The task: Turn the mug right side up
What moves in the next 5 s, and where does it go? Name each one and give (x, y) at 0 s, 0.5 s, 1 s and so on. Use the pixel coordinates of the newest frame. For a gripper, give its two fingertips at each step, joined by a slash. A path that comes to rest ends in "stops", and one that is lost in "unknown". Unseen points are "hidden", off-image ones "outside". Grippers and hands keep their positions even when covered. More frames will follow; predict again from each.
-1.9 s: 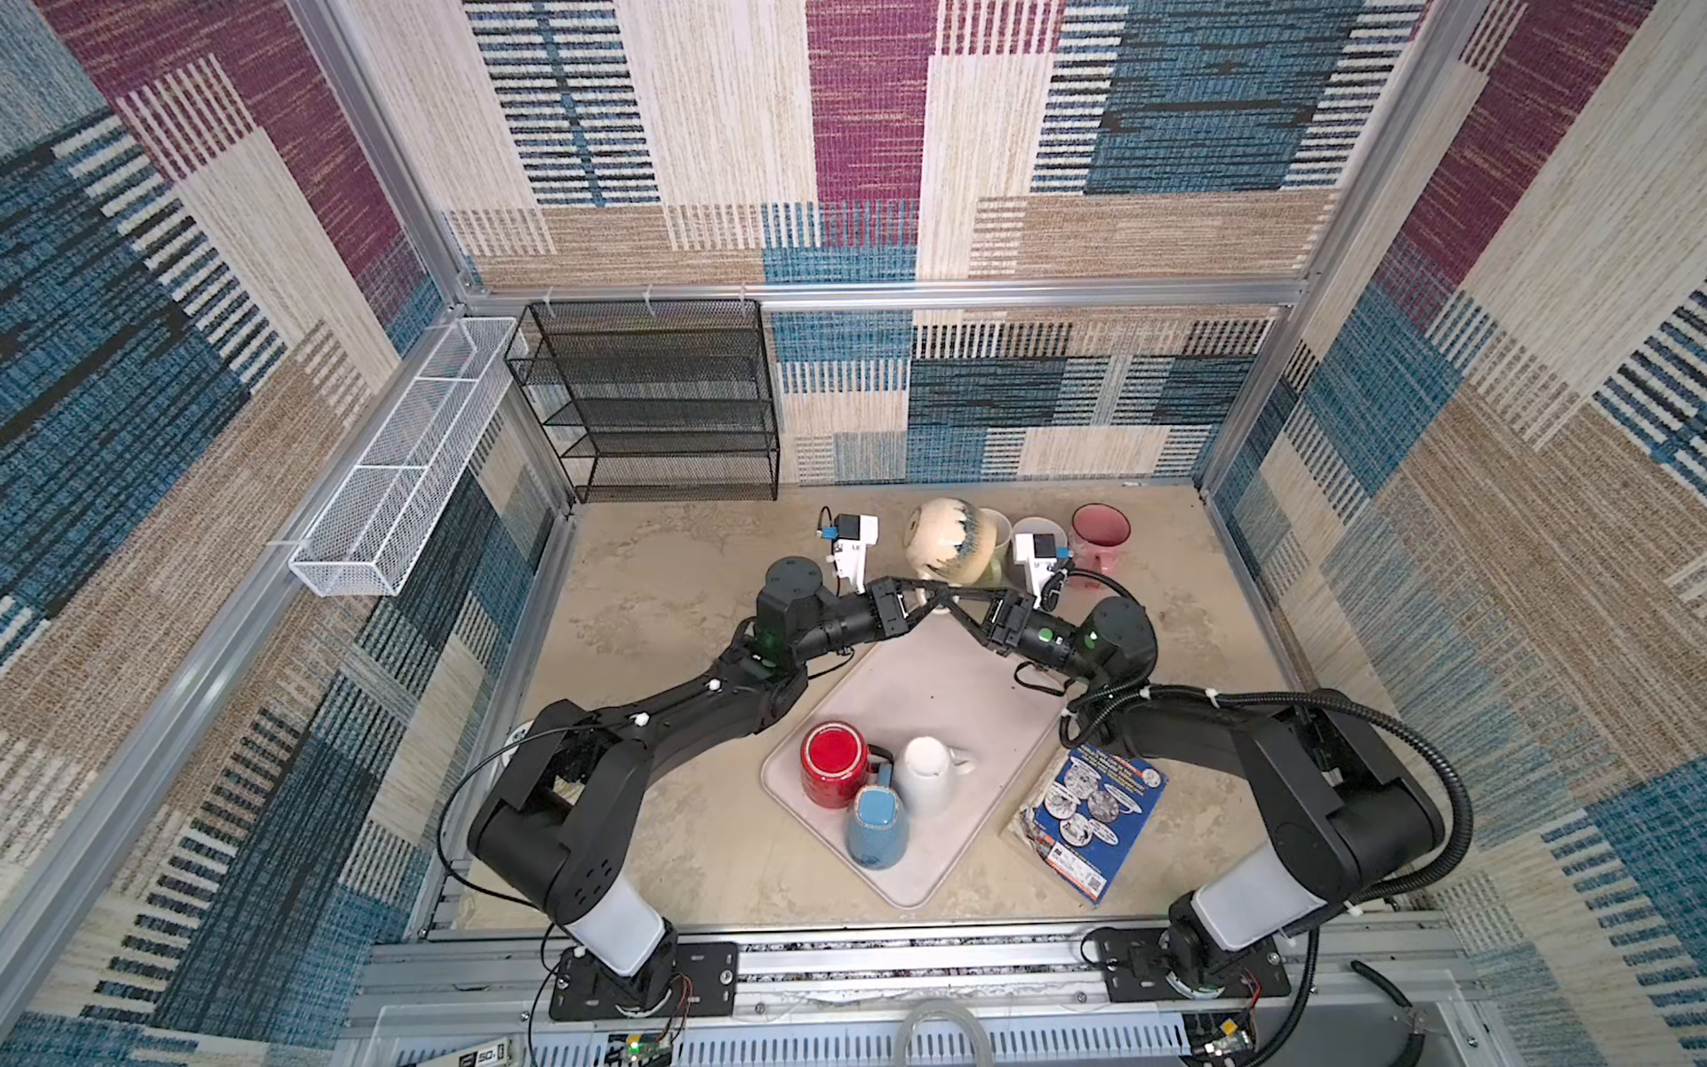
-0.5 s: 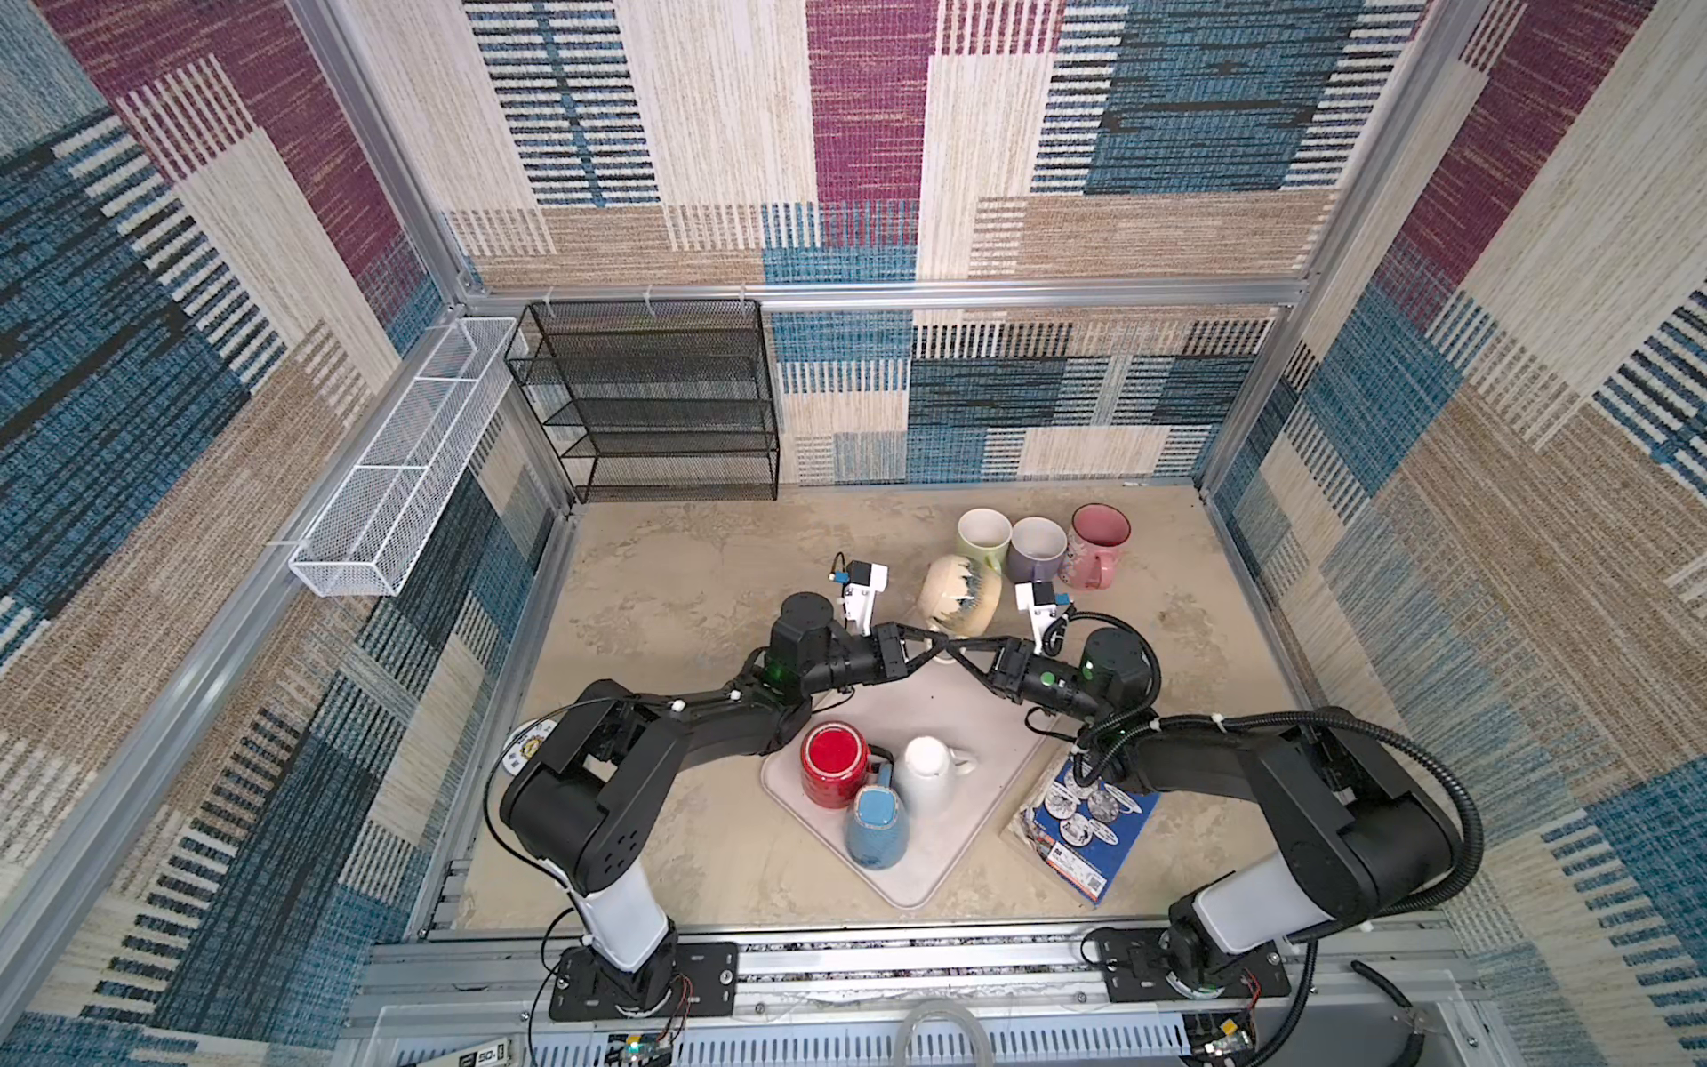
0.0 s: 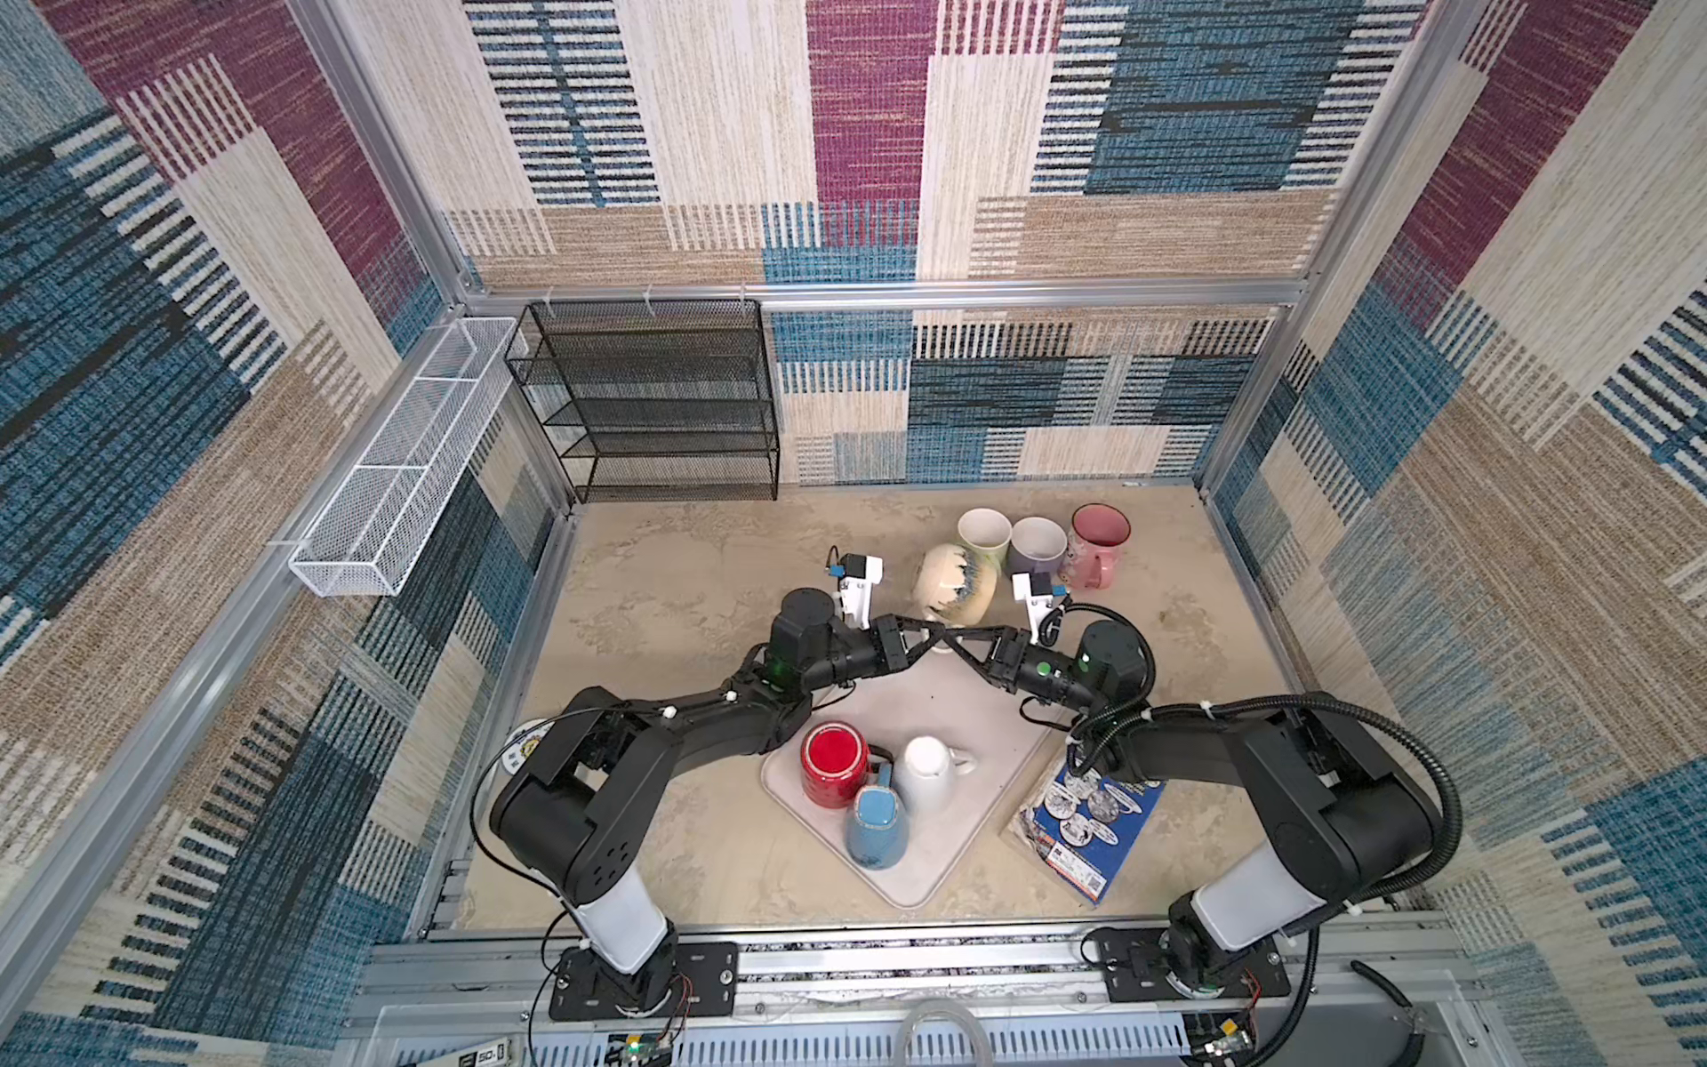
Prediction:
tan ceramic mug: (955, 587) (952, 582) (950, 578) (947, 574) (936, 563) (933, 560) (931, 558) (918, 544) stops
robot's left gripper: (939, 634)/(945, 632) (939, 629)/(945, 628) (937, 626)/(943, 624) (932, 632)/(947, 630) (897, 637)/(924, 638) (847, 647)/(881, 649) (803, 686)/(841, 690) (782, 698)/(820, 706) stops
robot's right gripper: (944, 634)/(946, 636) (939, 625)/(941, 630) (937, 624)/(938, 627) (941, 622)/(943, 625) (942, 608)/(946, 610) (953, 606)/(961, 607) (938, 595)/(947, 595) (929, 572)/(939, 571) stops

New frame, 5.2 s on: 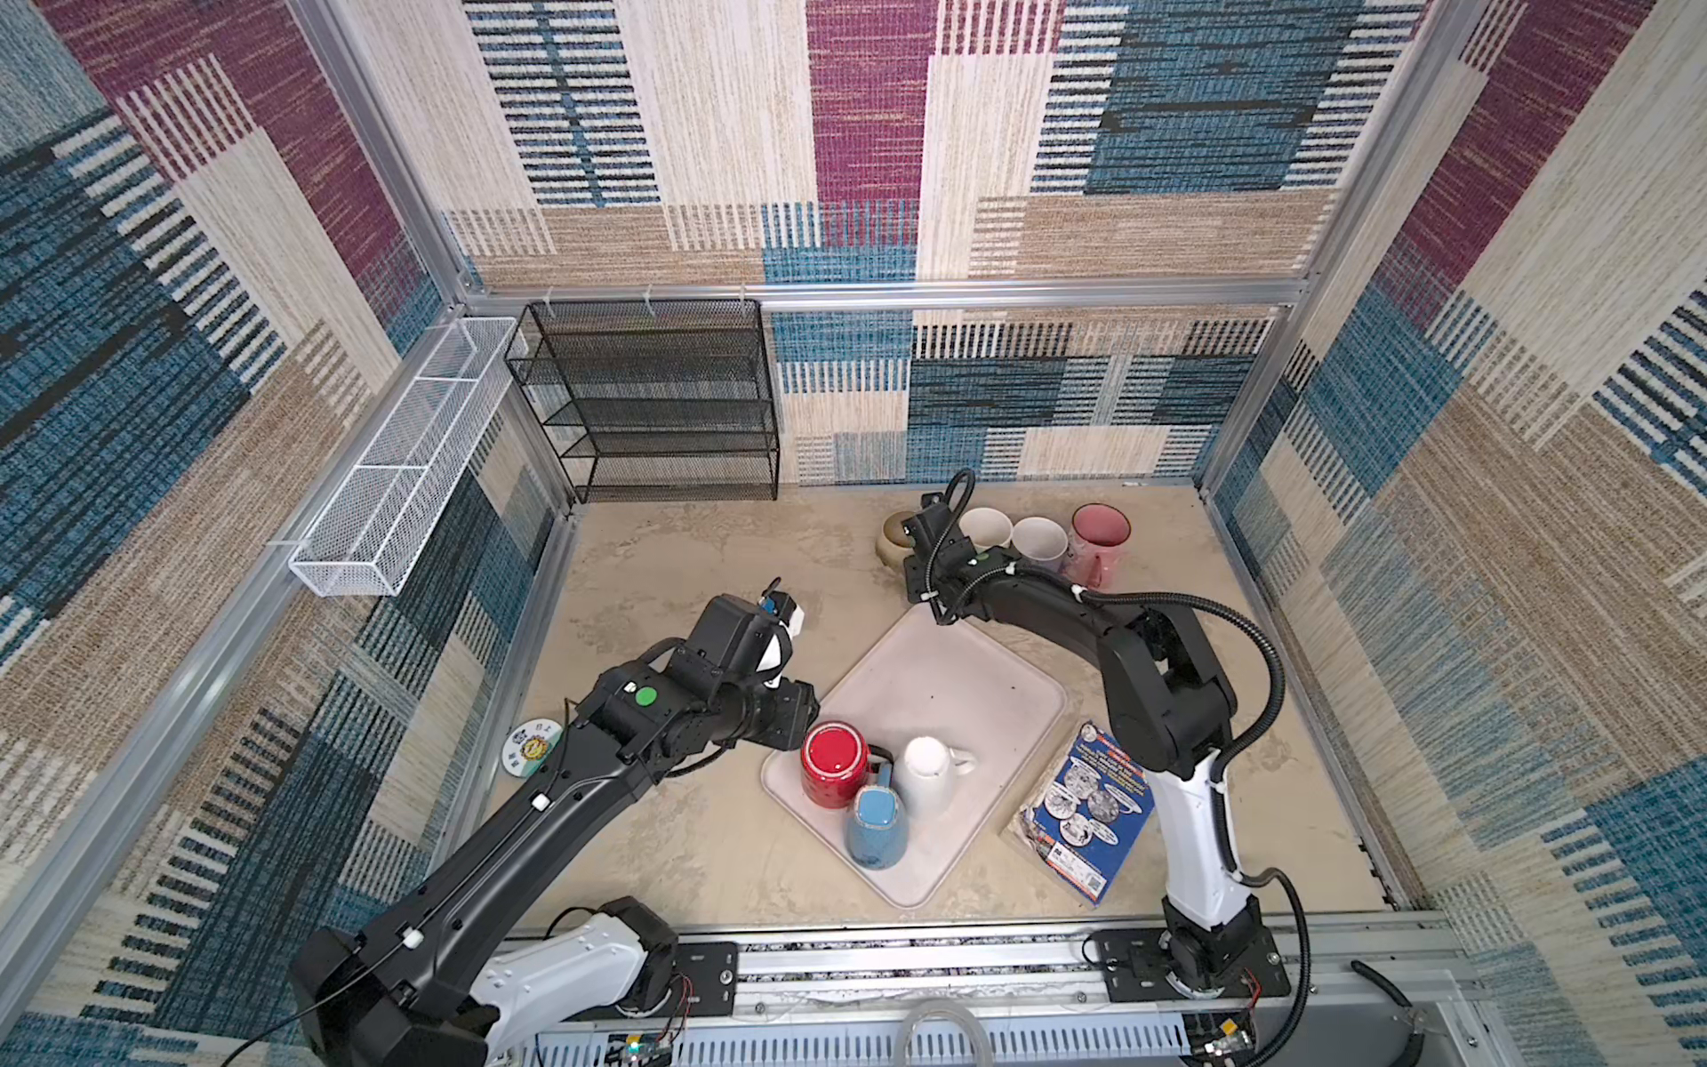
white mug: (926, 774) (926, 774) (926, 774) (926, 774) (924, 762) (924, 739) (928, 716) stops
robot's left gripper: (780, 703)/(818, 712) (786, 700)/(823, 710) (809, 698)/(846, 709) (817, 704)/(853, 714) (816, 707)/(853, 717) (813, 714)/(849, 724) stops
robot's right gripper: (920, 571)/(946, 568) (936, 581)/(974, 576) (950, 686)/(993, 672) (943, 775)/(984, 752) (937, 788)/(980, 766) (927, 759)/(968, 742) (929, 719)/(967, 708) (950, 710)/(983, 697) (983, 658)/(1005, 656) (971, 656)/(991, 655) (964, 701)/(983, 698)

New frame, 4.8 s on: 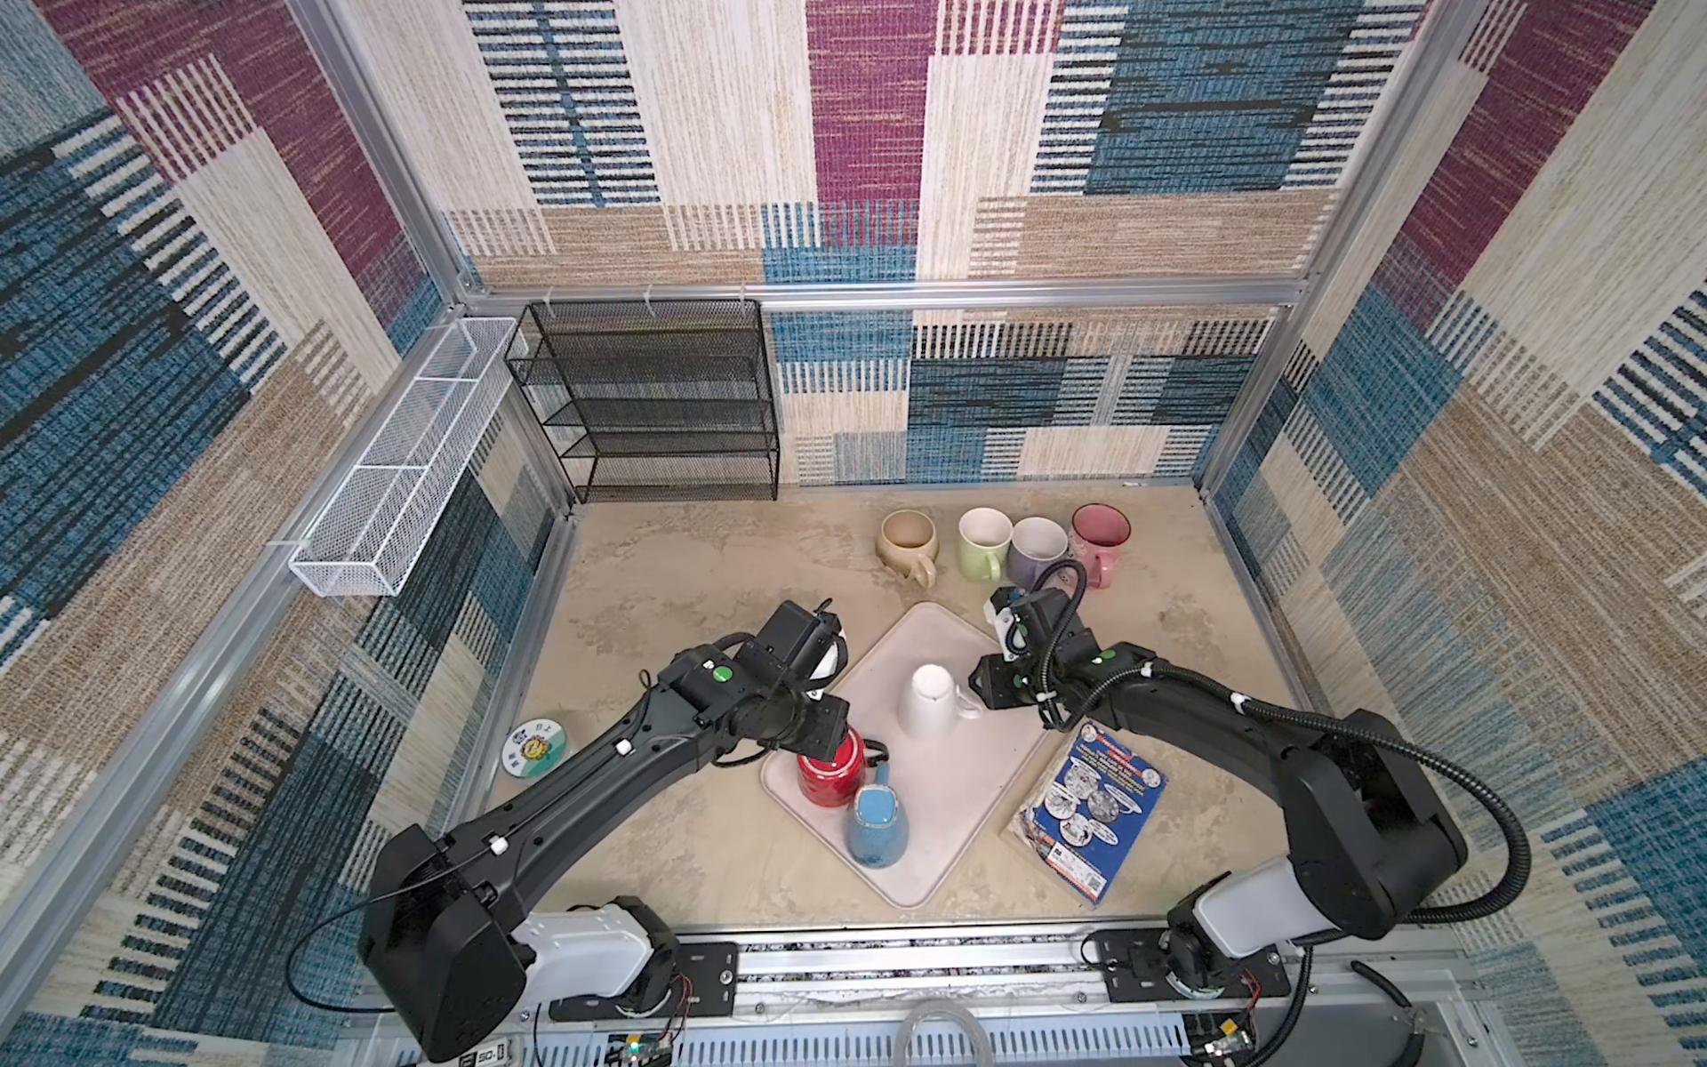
robot's left gripper: (810, 725)/(845, 735) (813, 724)/(848, 735) (834, 726)/(862, 734) (874, 716)/(890, 721) (897, 695)/(911, 699) (892, 693)/(915, 701) (902, 709)/(932, 719) (896, 702)/(920, 711) (904, 700)/(919, 706) stops
robot's right gripper: (970, 682)/(989, 680) (948, 722)/(967, 717) (931, 732)/(949, 728) (925, 725)/(943, 721) (923, 716)/(941, 713) (935, 703)/(954, 700) (966, 703)/(988, 702) stops

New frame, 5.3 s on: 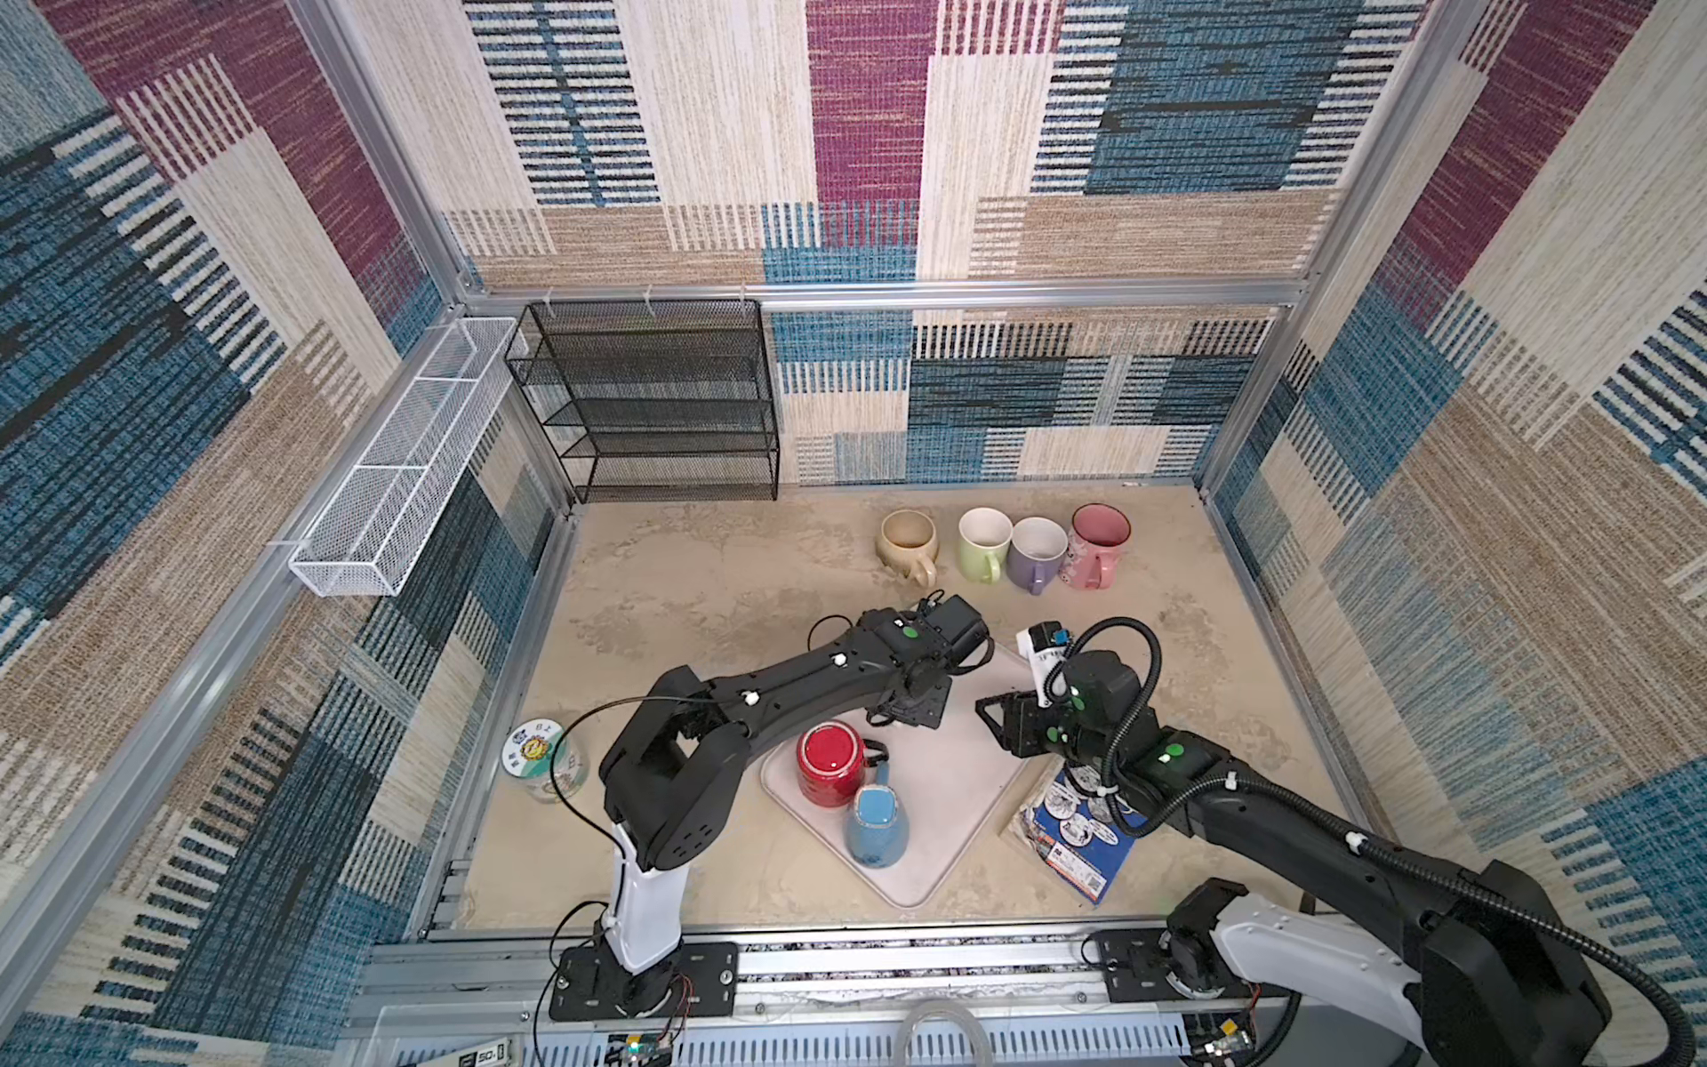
white mug: hidden hidden hidden hidden (901, 598) (905, 578) (907, 564) (904, 566) (907, 558) (896, 531) (867, 525)
robot's left gripper: (899, 702)/(908, 705) (896, 698)/(906, 701) (889, 689)/(898, 692) (875, 663)/(884, 665) (885, 639)/(892, 641) (894, 621)/(899, 623) (901, 609)/(906, 611) (901, 612)/(905, 614) (871, 625)/(894, 632) (802, 655)/(850, 668) (722, 679)/(796, 687)
robot's right gripper: (977, 706)/(1002, 703) (974, 701)/(1009, 694) (965, 701)/(994, 688) (951, 707)/(963, 687) (938, 671)/(941, 649) (919, 637)/(919, 622) (910, 618)/(909, 609) (911, 618)/(910, 614) (915, 607)/(916, 604) (904, 576)/(908, 575) (876, 566)/(883, 565)

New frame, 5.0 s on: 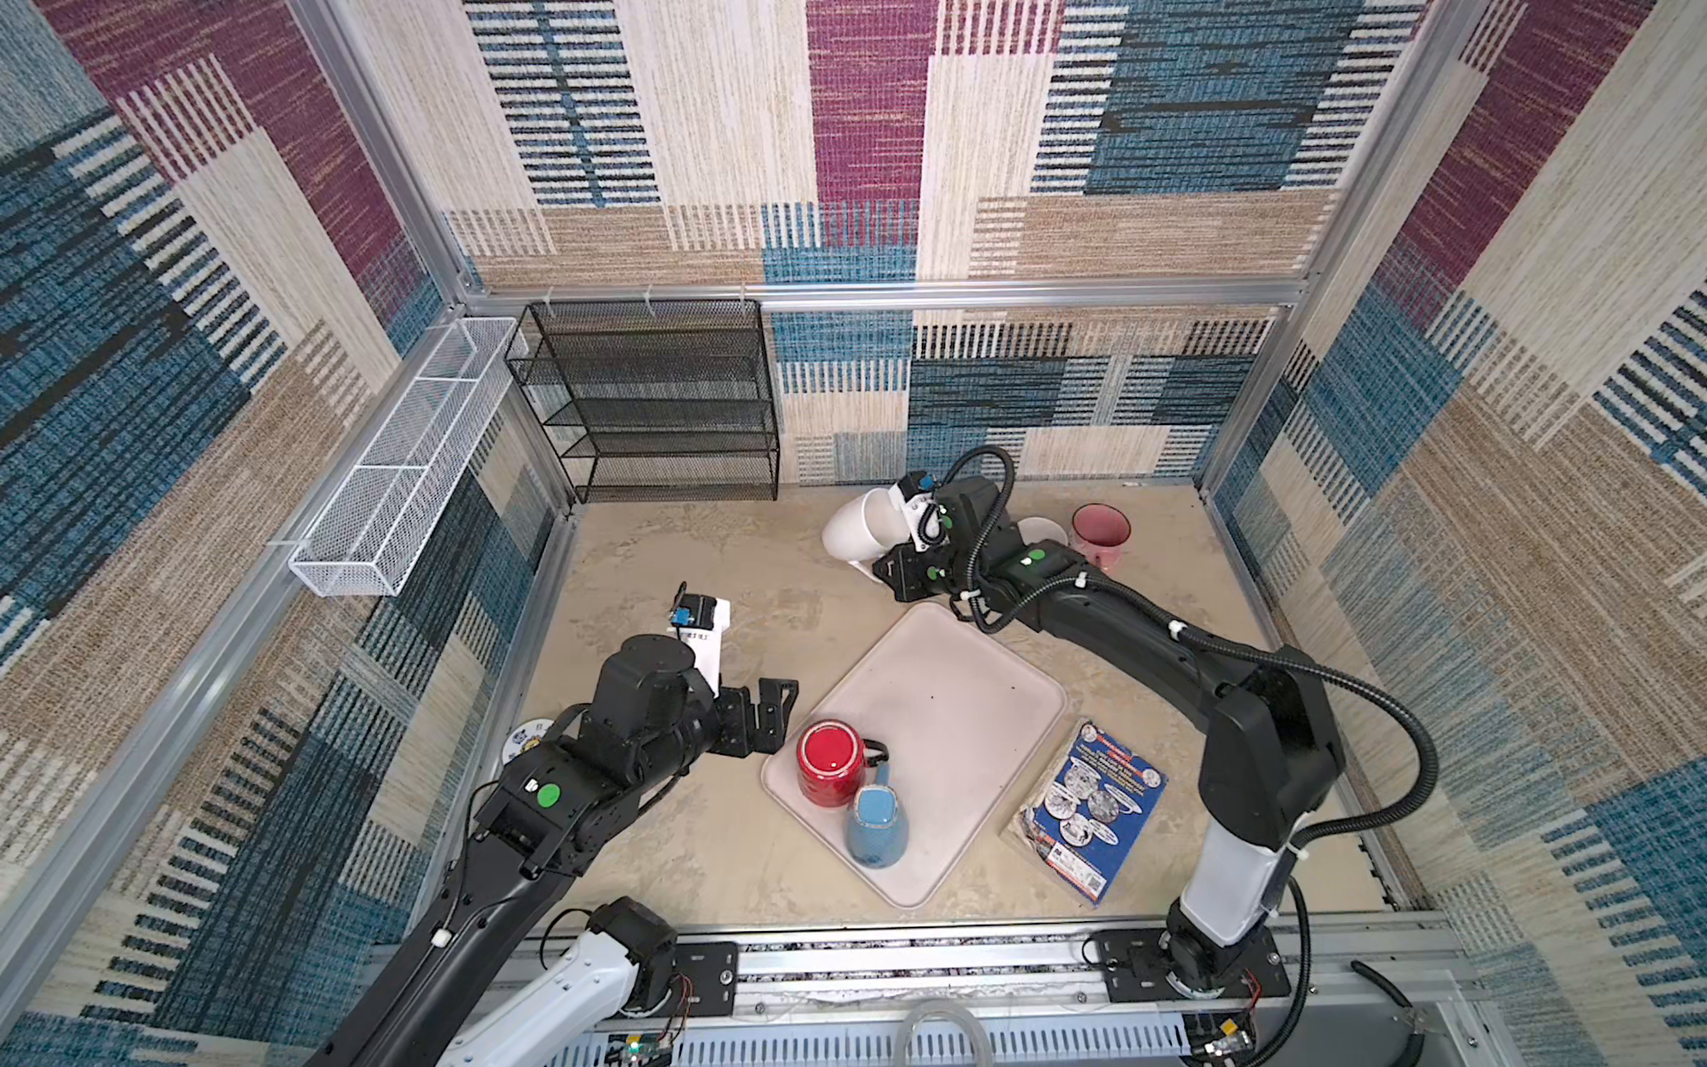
white mug: (867, 525) (847, 513) (853, 537) (856, 554) stops
robot's left gripper: (722, 679)/(796, 687) (694, 693)/(772, 700) (694, 695)/(772, 701) (699, 696)/(776, 703) (699, 697)/(777, 704) (700, 697)/(777, 704) (701, 697)/(778, 704) (713, 700)/(782, 708) (750, 731)/(783, 736) (778, 775)/(783, 776) (793, 792)/(795, 792)
robot's right gripper: (876, 566)/(883, 565) (853, 548)/(861, 546) (863, 569)/(870, 567) (867, 584)/(874, 581) (866, 585)/(876, 581) (863, 583)/(877, 576) (859, 578)/(880, 570) (855, 568)/(888, 555) (867, 563)/(906, 547) (893, 611)/(932, 595) (895, 646)/(931, 630)

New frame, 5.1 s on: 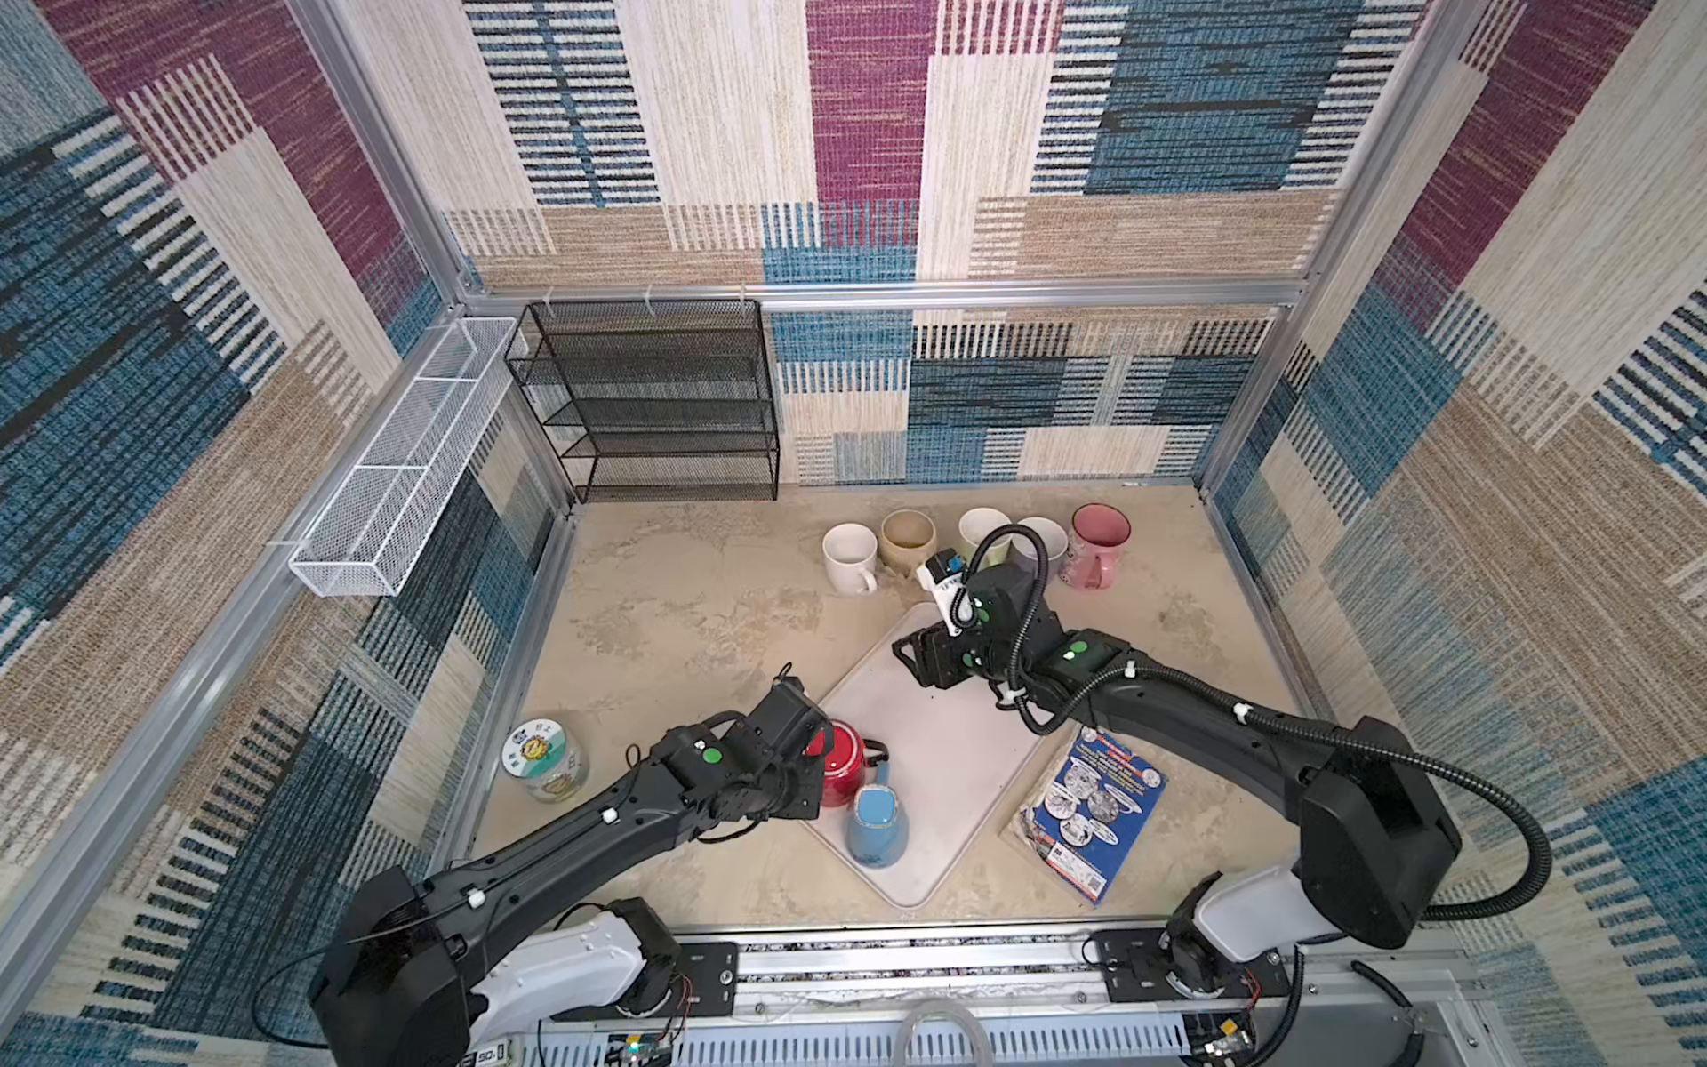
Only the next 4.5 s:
red mug: (832, 763) (850, 742) (868, 720) (886, 699) (877, 706) (866, 698) (864, 696) (865, 695) (865, 690) (861, 681)
robot's left gripper: (803, 789)/(805, 789) (851, 747)/(853, 748) (869, 725)/(870, 725) (856, 736)/(858, 736) (859, 737)/(861, 737) (847, 724)/(849, 725) (827, 711)/(831, 712) (796, 714)/(826, 716) (784, 721)/(814, 724) (774, 725)/(814, 728)
robot's right gripper: (894, 649)/(930, 633) (915, 661)/(953, 649) (933, 641)/(957, 636) (913, 627)/(917, 626) (916, 679)/(919, 678) (906, 720)/(908, 718) (890, 697)/(910, 688) (882, 717)/(902, 705) stops

